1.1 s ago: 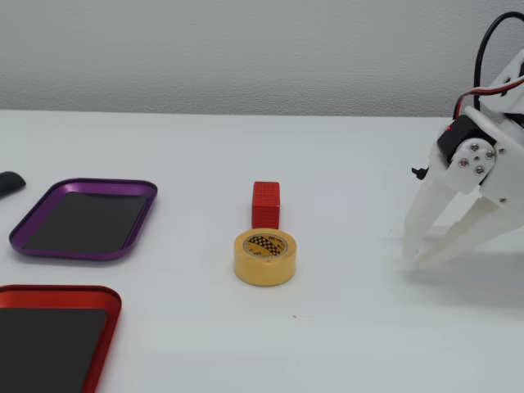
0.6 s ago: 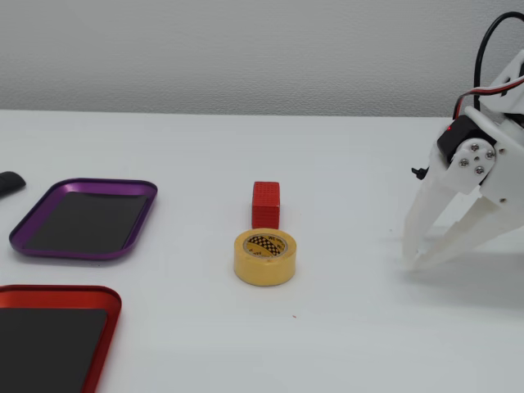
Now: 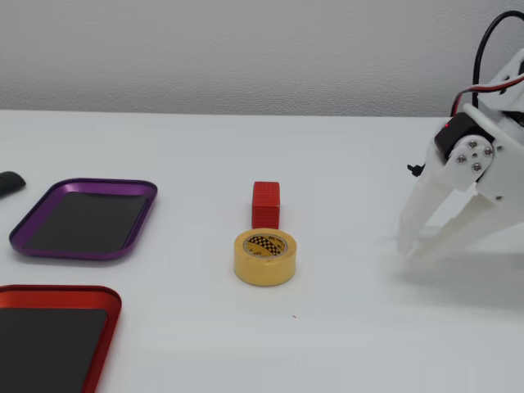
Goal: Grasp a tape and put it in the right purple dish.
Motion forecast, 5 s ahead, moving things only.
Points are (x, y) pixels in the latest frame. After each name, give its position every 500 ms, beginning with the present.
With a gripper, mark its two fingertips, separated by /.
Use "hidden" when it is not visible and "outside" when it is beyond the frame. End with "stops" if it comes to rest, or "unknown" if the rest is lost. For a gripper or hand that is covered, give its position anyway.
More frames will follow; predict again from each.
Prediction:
yellow tape roll: (265, 257) (265, 257) (265, 257) (265, 257) (265, 257) (265, 257) (271, 239) (246, 152) (180, 87) (137, 147) (94, 208)
white robot gripper: (401, 251)/(409, 259) (353, 172)/(377, 198) (306, 205)/(351, 224) (271, 229)/(330, 244) (264, 237)/(322, 252) (264, 246)/(320, 260) (275, 240)/(314, 252) (258, 162)/(272, 182) (195, 90)/(206, 121) (161, 130)/(182, 154) (126, 170)/(159, 188)

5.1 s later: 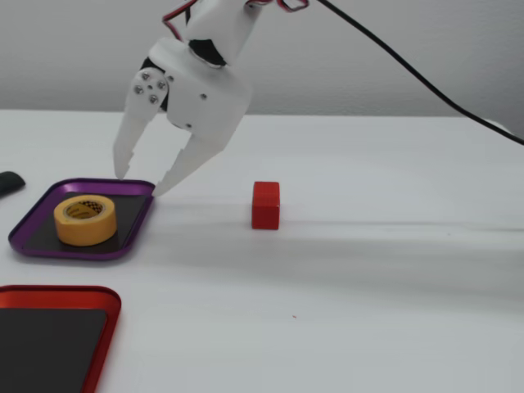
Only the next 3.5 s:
white robot gripper: (120, 178)/(154, 195) (202, 149)/(237, 172) (285, 120)/(320, 148) (339, 155)/(371, 187) (366, 232)/(399, 253) (405, 266)/(418, 274) (414, 271)/(422, 277) (414, 271)/(423, 277)

